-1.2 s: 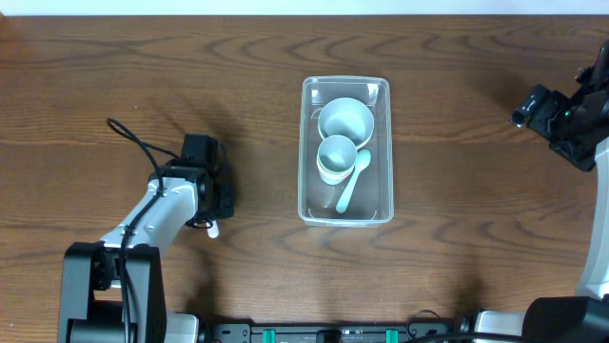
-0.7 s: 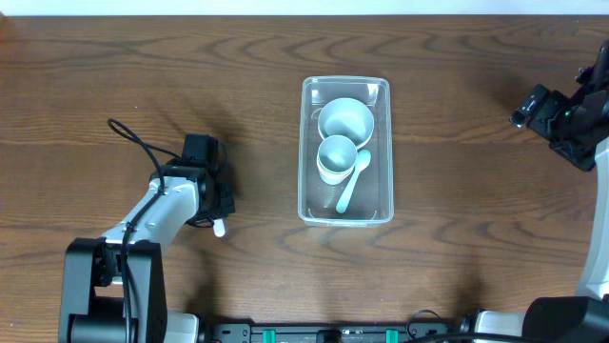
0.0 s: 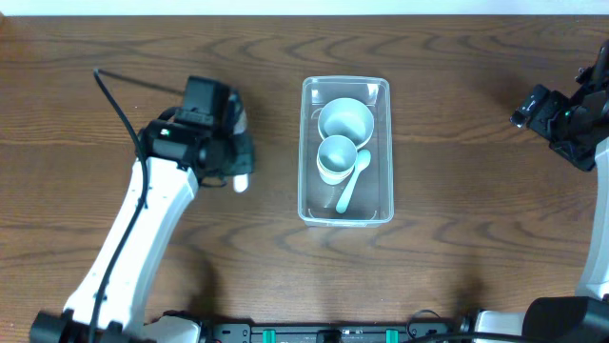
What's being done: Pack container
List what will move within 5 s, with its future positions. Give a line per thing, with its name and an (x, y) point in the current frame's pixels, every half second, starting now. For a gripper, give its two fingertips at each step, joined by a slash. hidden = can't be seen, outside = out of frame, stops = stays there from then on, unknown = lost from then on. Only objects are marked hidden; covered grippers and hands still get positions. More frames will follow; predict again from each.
white plastic fork: (241, 151) (346, 161) (367, 183) (360, 187) stops
robot's left gripper: (244, 153)/(249, 154) (348, 165)/(352, 167) (369, 188)/(373, 190) (340, 161)/(366, 171) (271, 153)/(323, 172) (214, 160)/(277, 180) (193, 147)/(257, 168) (157, 177)/(217, 183) (169, 204)/(223, 208) (179, 209)/(228, 213) (187, 209)/(234, 214)

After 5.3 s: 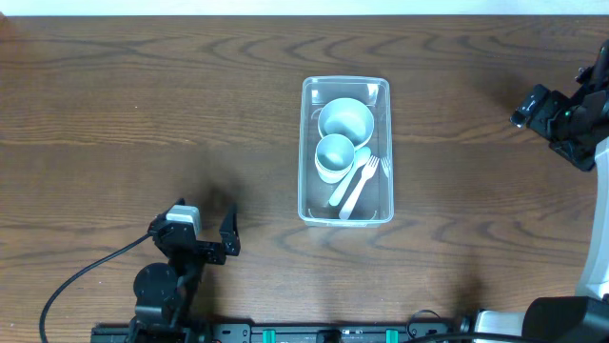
robot's right gripper: (520, 118)/(567, 150) (520, 118)/(567, 150) (520, 118)/(567, 150) (520, 118)/(567, 150) (520, 118)/(567, 150) (521, 118)/(568, 149) (494, 101)/(559, 100) (454, 190)/(511, 183) (425, 213)/(474, 200) stops

